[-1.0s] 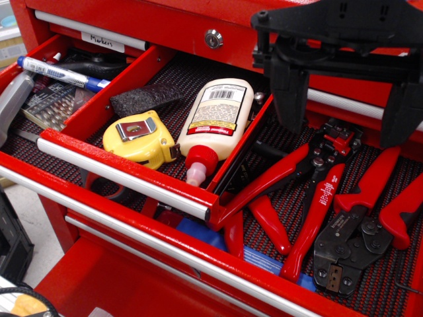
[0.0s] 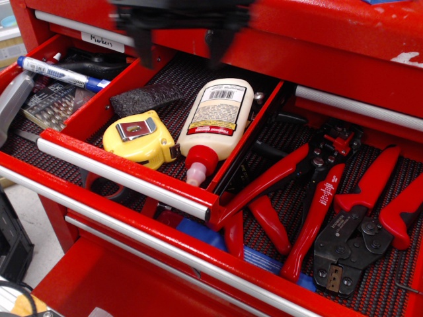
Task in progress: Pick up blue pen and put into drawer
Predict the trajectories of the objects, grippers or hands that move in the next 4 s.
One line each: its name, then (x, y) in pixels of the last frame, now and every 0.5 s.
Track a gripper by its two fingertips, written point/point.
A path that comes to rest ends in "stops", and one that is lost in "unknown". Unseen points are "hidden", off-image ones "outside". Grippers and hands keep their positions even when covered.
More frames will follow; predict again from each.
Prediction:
blue and white marker pen: (64, 74) (64, 74) (64, 74) (64, 74) (64, 74) (70, 77) (75, 80) (114, 53) (175, 49)
black robot gripper: (148, 68)/(213, 69) (74, 33)/(133, 26) (67, 30)/(123, 24) (58, 60)/(106, 45) (48, 85)/(91, 69) (56, 85)/(86, 73) (64, 85)/(82, 77) (91, 57)/(112, 48) (151, 59)/(172, 46)

